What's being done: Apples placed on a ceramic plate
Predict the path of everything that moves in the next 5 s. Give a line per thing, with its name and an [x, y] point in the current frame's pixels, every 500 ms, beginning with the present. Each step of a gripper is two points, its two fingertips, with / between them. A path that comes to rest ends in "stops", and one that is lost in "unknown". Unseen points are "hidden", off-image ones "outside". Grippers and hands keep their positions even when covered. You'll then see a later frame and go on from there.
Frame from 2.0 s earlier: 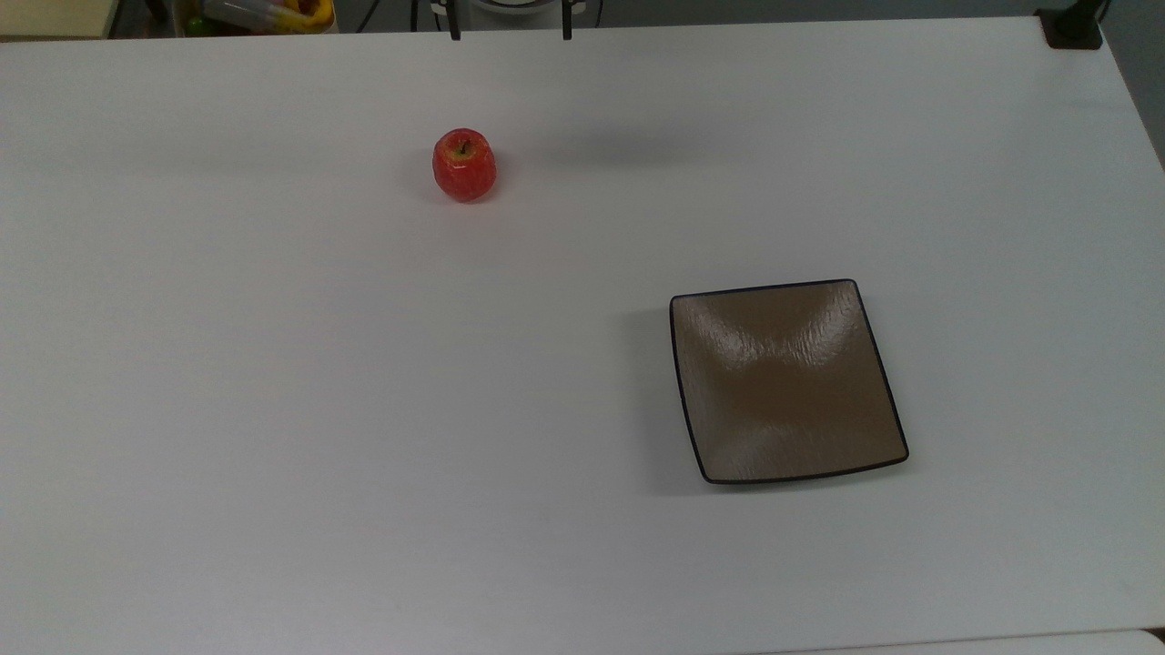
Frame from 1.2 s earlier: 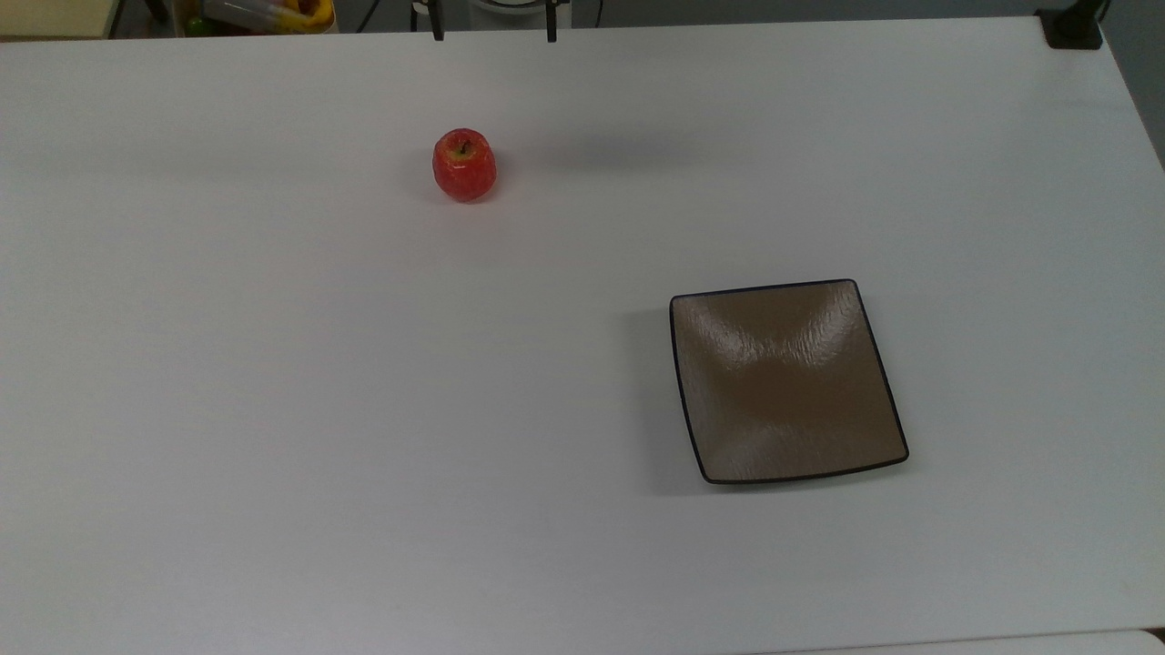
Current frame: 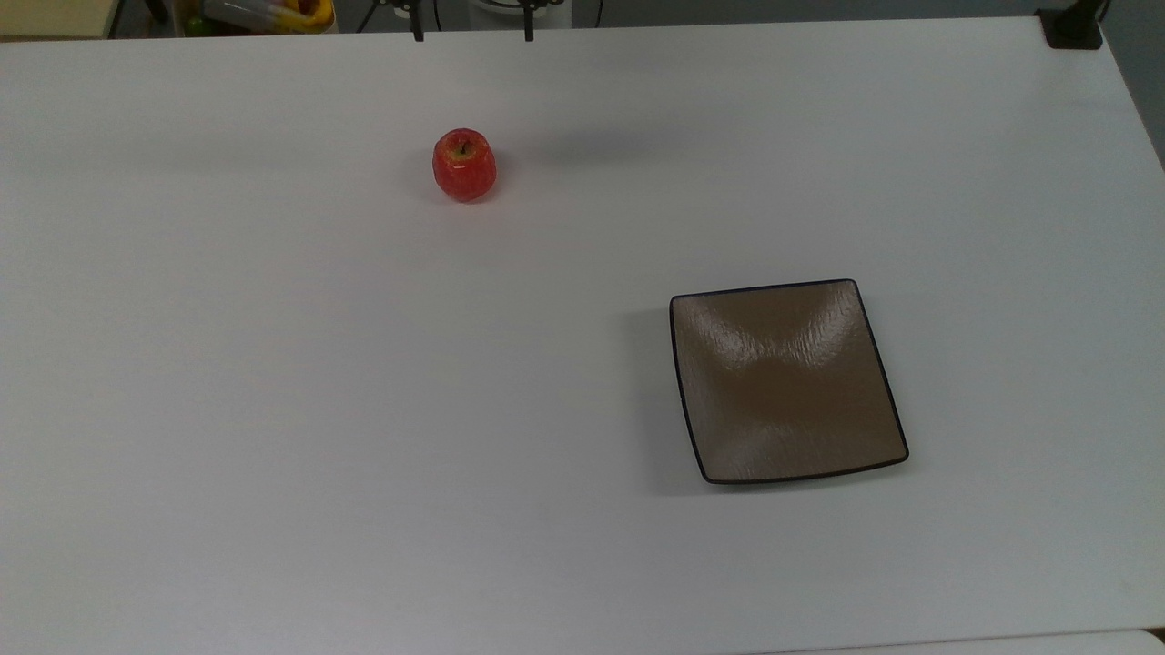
red apple: [464, 164] [464, 164] [464, 164] [464, 164] [464, 164] [464, 164] [465, 164] [473, 164] [466, 144] [503, 95] [637, 114]
black two-finger gripper: [419, 40]/[530, 40] [354, 70]/[455, 55] [373, 84]/[464, 65] [376, 112]/[458, 92] [339, 115]/[421, 100] [373, 126]/[453, 108] [428, 171]/[503, 150] [441, 183]/[506, 166] [435, 166]/[499, 149] [466, 117]/[542, 97] [596, 138]/[679, 117]

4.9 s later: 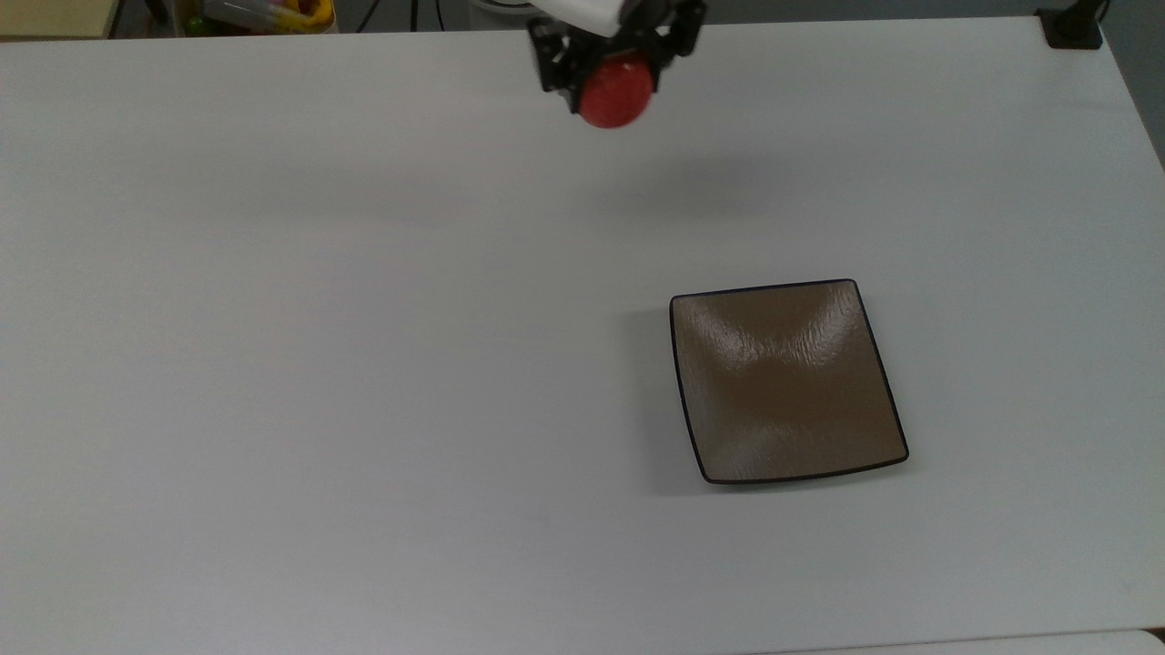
red apple: [613, 89] [745, 231] [811, 336] [809, 373] [809, 378] [805, 374] [810, 391] stops
black two-finger gripper: [573, 113]/[655, 91] [703, 254]/[786, 238] [770, 359]/[853, 345] [770, 395]/[848, 382] [770, 401]/[848, 387] [763, 402]/[849, 386] [764, 402]/[856, 388] [751, 344]/[858, 329] [639, 171]/[757, 169] outside outside

